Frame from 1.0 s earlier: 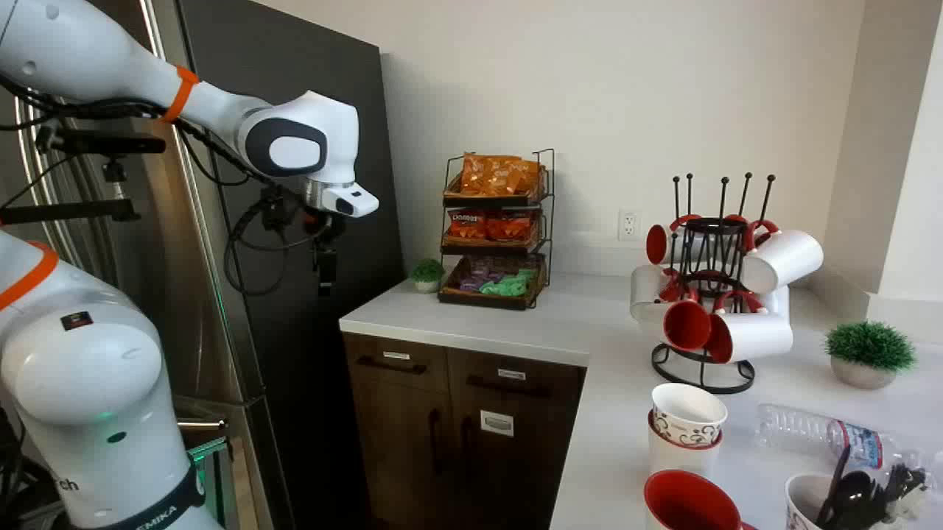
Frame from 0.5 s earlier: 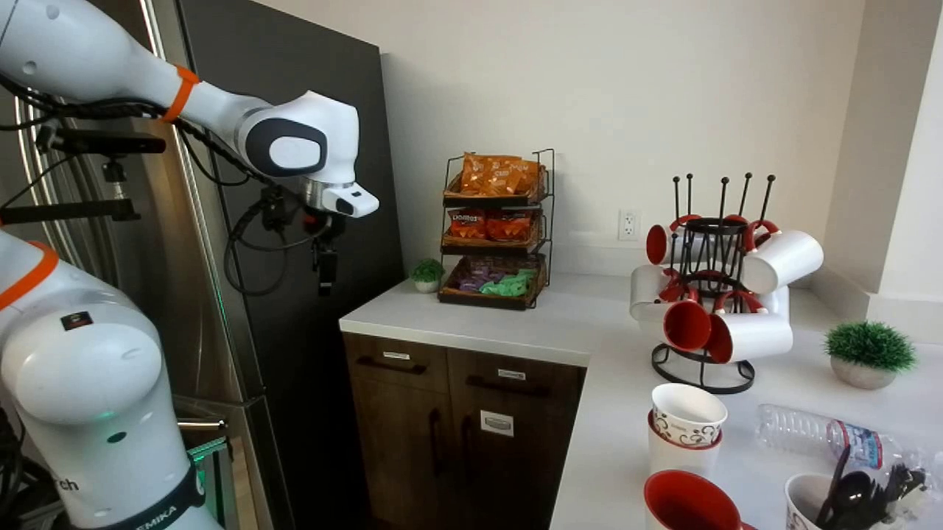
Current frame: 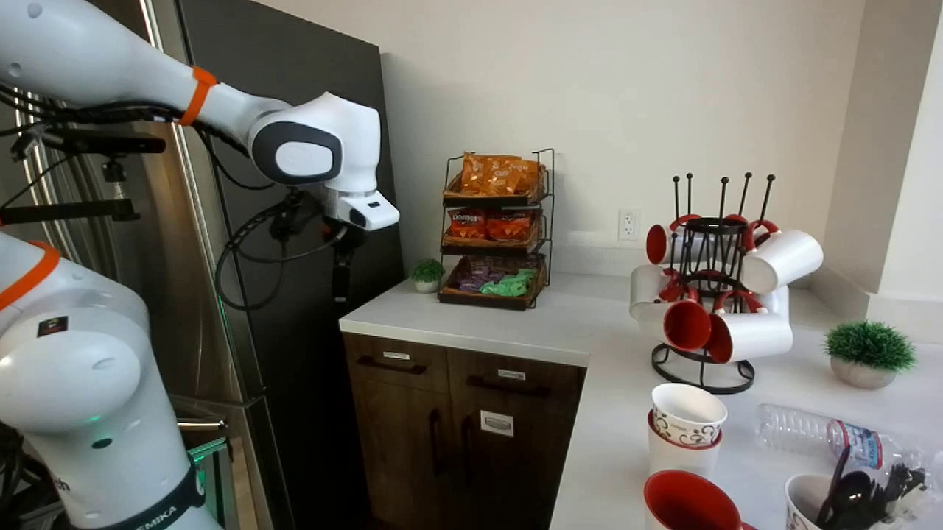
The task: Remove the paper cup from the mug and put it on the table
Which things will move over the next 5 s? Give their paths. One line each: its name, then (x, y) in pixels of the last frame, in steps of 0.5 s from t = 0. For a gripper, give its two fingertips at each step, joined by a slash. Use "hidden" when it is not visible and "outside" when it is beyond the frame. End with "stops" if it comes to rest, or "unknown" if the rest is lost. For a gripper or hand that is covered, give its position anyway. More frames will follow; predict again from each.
gripper: (342, 310)/(345, 284) (378, 338)/(395, 305) (381, 340)/(398, 307) (433, 378)/(450, 342) (521, 390)/(525, 351) (583, 400)/(581, 359) (606, 412)/(602, 369) (646, 424)/(639, 376) (670, 435)/(662, 386) (680, 448)/(673, 414) (686, 437)/(683, 423)

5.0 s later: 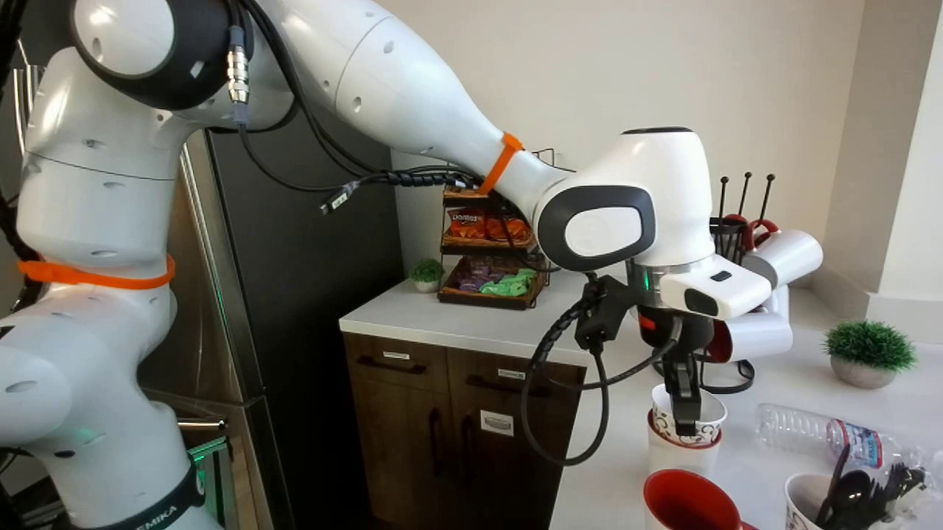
patterned white paper cup: (687, 427) (684, 422) (706, 389) (764, 369) (822, 350) (817, 379) (797, 416) (789, 443) stops
gripper: (686, 437)/(683, 423) (686, 426)/(686, 425) (711, 374)/(711, 372) (751, 326)/(750, 324) (834, 337)/(834, 335) (825, 374)/(825, 371) (805, 417)/(805, 415) (799, 446)/(795, 433) (807, 414)/(788, 373) (688, 328)/(662, 293) (593, 326)/(567, 292)

